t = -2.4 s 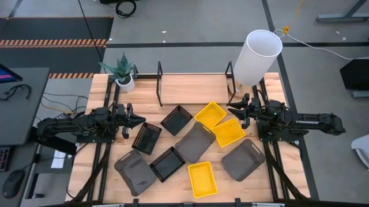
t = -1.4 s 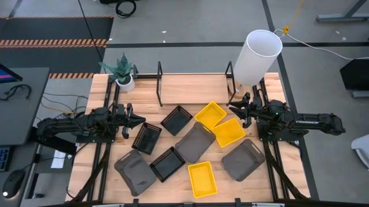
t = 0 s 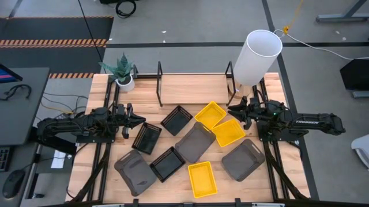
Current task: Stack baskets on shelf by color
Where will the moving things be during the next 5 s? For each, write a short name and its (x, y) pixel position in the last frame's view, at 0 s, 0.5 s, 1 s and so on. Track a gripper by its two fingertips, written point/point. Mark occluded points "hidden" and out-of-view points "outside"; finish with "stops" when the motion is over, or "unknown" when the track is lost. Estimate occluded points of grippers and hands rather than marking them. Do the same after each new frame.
robot's right gripper: (228, 111)/(227, 107) (228, 112)/(227, 108) (235, 129)/(231, 126) (234, 130)/(231, 126) (234, 130)/(231, 126) (235, 131)/(231, 127) (231, 129)/(229, 126) (229, 118)/(227, 113) (220, 115)/(220, 110) (215, 125)/(215, 120) (214, 127)/(214, 122)

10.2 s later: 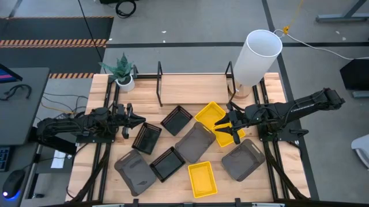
yellow basket: (210, 116) (210, 116) (210, 116) (210, 116) (210, 116) (210, 116) (210, 116) (210, 116) (210, 116) (212, 116) (219, 116)
robot's right gripper: (215, 130)/(214, 125) (214, 130)/(213, 125) (198, 137)/(198, 132) (193, 148)/(192, 142) (189, 157)/(188, 151) (190, 158)/(188, 151) (203, 157)/(200, 150) (205, 154)/(202, 148) (206, 153)/(203, 148) (205, 151)/(203, 147) (205, 150)/(205, 149)

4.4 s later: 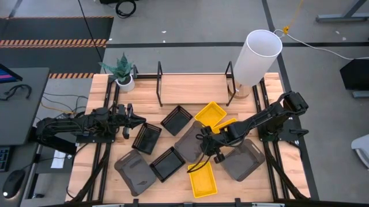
gray translucent basket: (194, 142) (196, 139) (198, 136) (199, 133) (200, 130) (203, 128) (208, 130) (213, 133) (217, 133) (221, 134) (227, 135)
yellow basket: (210, 116) (217, 116) (222, 116) stops
robot's right gripper: (205, 151)/(203, 146) (205, 150)/(204, 149) (205, 149)/(205, 149) (204, 147)/(204, 147) (206, 144)/(206, 143) (209, 141)/(209, 141) (216, 145)/(216, 145) (220, 148)/(220, 148) (221, 148)/(221, 148) (229, 148)/(229, 148) (234, 150)/(233, 149)

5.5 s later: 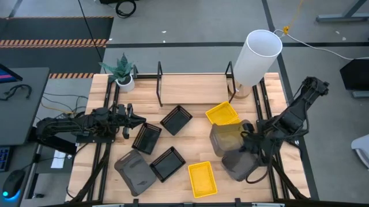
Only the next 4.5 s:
gray translucent basket: (232, 139) (236, 144) (238, 147) (237, 147) (237, 146) (238, 147) (238, 147) (238, 148) stops
robot's right gripper: (240, 152)/(240, 152) (245, 159)/(245, 158) (247, 160)/(247, 160) (247, 160)/(247, 160) (246, 160)/(246, 159) (247, 160)/(247, 160) (247, 162)/(247, 161) (247, 162)/(247, 161) (250, 163)/(250, 163) (251, 163)/(251, 163)

